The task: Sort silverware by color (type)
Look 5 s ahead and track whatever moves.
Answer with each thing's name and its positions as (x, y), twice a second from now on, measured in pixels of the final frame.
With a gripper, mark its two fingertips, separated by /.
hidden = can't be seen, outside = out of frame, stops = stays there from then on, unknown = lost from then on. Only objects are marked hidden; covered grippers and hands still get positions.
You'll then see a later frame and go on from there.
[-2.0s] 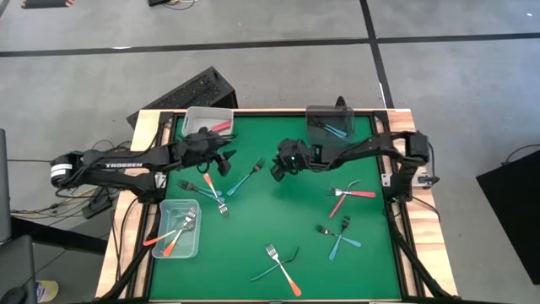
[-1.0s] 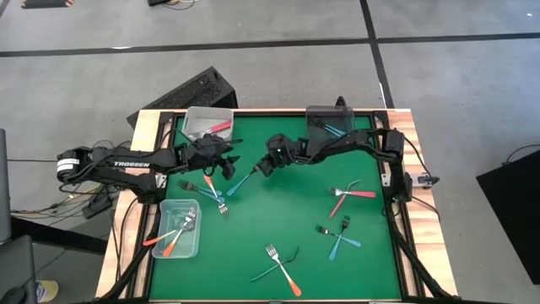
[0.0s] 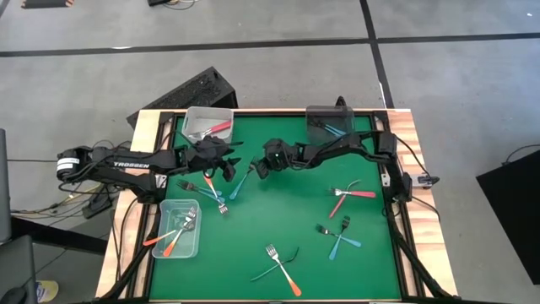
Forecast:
blue-handled black fork: (243, 178) (242, 178) (241, 178) (239, 177) (238, 176) (238, 176) (237, 175) (240, 174) (246, 173) (301, 143) (337, 130)
dark grey plastic container: (330, 124) (330, 124) (330, 124) (330, 124) (330, 124) (330, 124) (330, 124) (330, 124) (330, 124) (330, 124) (342, 125)
robot's left gripper: (235, 151)/(240, 158) (239, 161)/(245, 168) (249, 172)/(253, 179) (243, 167)/(249, 175) (241, 163)/(246, 170) (234, 168)/(241, 174) (240, 174)/(240, 174) (244, 170)/(244, 170) (247, 174)/(248, 175) stops
robot's right gripper: (259, 162)/(259, 162) (254, 161)/(260, 157) (255, 161)/(259, 159) (256, 161)/(259, 159) (255, 161)/(259, 159) (255, 163)/(258, 161) (254, 166)/(257, 164) (252, 167)/(255, 165) (250, 170)/(251, 170) (297, 139)/(297, 139) (333, 118)/(333, 118)

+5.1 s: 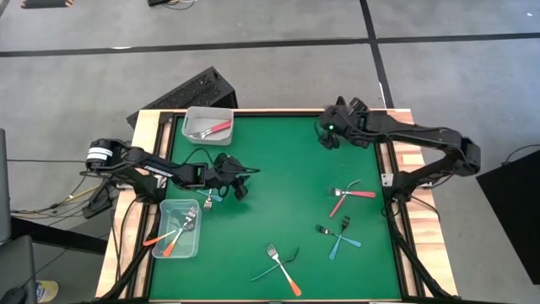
orange-handled silver fork: (212, 187) (212, 187) (212, 187) (212, 187) (212, 187) (212, 187) (214, 185) (206, 185) (184, 203) (173, 223) (175, 229)
robot's left gripper: (246, 171)/(250, 175) (244, 169)/(248, 174) (244, 169)/(248, 174) (243, 169)/(247, 174) (228, 170)/(232, 174) (212, 182)/(216, 186) (212, 188)/(213, 188) (213, 180)/(213, 180) (173, 206)/(173, 206) (162, 222)/(162, 222) (170, 226)/(174, 229)
robot's right gripper: (334, 117)/(335, 117) (346, 111)/(346, 111) (364, 112)/(364, 112) (346, 110)/(355, 103) (327, 123)/(338, 114) (307, 153)/(316, 143) (305, 157)/(314, 147) stops

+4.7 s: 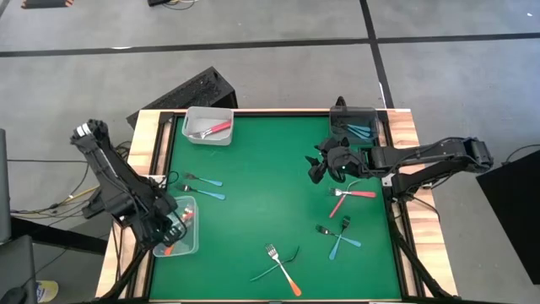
pink-handled silver fork: (343, 198) (343, 198) (343, 198) (343, 198) (343, 198) (343, 199) (342, 201) (323, 195) (304, 190) (291, 185) (281, 180)
blue-handled black fork: (339, 238) (339, 238) (339, 238) (339, 238) (339, 238) (340, 238) (341, 239) (347, 242) stops
robot's left gripper: (171, 227)/(172, 227) (171, 221)/(177, 227) (206, 196)/(211, 205) (233, 192)/(236, 201) (234, 182)/(238, 190) (234, 182)/(238, 190) (235, 184)/(239, 192) (243, 186)/(247, 195) (251, 181)/(254, 190) (269, 179)/(271, 188) (274, 181)/(276, 189)
robot's right gripper: (305, 156)/(315, 147) (305, 159)/(314, 149) (317, 183)/(325, 173) (345, 200)/(353, 189) (339, 194)/(351, 190) (339, 198)/(348, 197) (342, 198)/(348, 197) (318, 195)/(319, 195) (300, 182)/(301, 180) (285, 193)/(285, 191) (278, 196)/(279, 195)

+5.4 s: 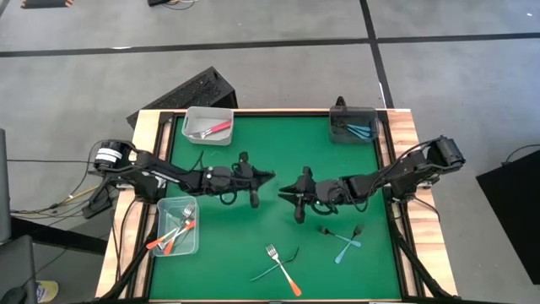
pink-handled silver fork: (273, 176) (235, 149) (206, 129) (206, 130) (207, 131) (208, 132) stops
robot's left gripper: (274, 177)/(274, 177) (246, 146)/(247, 146) (211, 123)/(211, 123) (198, 115)/(198, 115) (203, 120)/(204, 120) (184, 119)/(194, 119) (206, 126)/(214, 130) (201, 144)/(207, 151) (199, 147)/(202, 151) (197, 144)/(198, 146) (198, 140)/(198, 140)
robot's right gripper: (278, 193)/(280, 188) (285, 182)/(290, 175) (286, 183)/(291, 176) (287, 184)/(292, 177) (287, 184)/(292, 177) (289, 184)/(294, 178) (293, 194)/(297, 187) stops

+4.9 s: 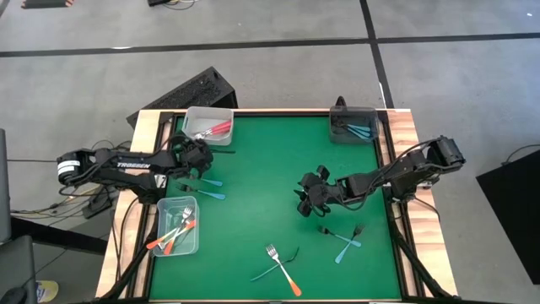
pink-handled silver fork: (211, 133) (212, 133) (212, 133) (212, 133) (212, 133) (212, 133) (214, 133) (217, 133) (219, 134) (221, 134) (224, 135)
white plastic container: (208, 126) (208, 126) (208, 126) (208, 126) (208, 126) (208, 126) (210, 127) (214, 128) (217, 128) (219, 128) (222, 128)
robot's left gripper: (196, 142)/(196, 142) (202, 130)/(202, 130) (198, 143)/(201, 148) (190, 132)/(192, 135) (203, 138)/(204, 141) (196, 138)/(200, 144) (197, 140)/(200, 143) (199, 136)/(199, 137) (204, 123)/(204, 123) (205, 122)/(206, 122) (202, 117)/(207, 124)

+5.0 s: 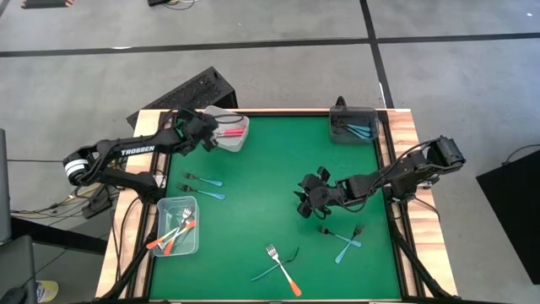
pink-handled silver fork: (224, 135) (224, 134) (224, 133) (211, 127) (206, 130) (203, 132) (203, 133) (203, 133) (203, 133) (212, 130) (213, 128)
white plastic container: (222, 128) (222, 128) (222, 128) (206, 123) (200, 126) (197, 127) (197, 127) (197, 127) (197, 127) (208, 125) (208, 125)
robot's left gripper: (202, 117)/(207, 124) (235, 140)/(237, 146) (247, 151)/(247, 152) (235, 128)/(235, 128) (237, 131)/(238, 132) (258, 158)/(258, 161) (258, 172)/(259, 178) (209, 152)/(214, 156) (193, 145)/(199, 148) (203, 142)/(209, 146) (211, 139)/(216, 143)
robot's right gripper: (294, 193)/(298, 185) (293, 194)/(298, 187) (292, 194)/(296, 187) (292, 193)/(297, 186) (293, 193)/(298, 186) (325, 204)/(329, 196) (344, 195)/(346, 187) stops

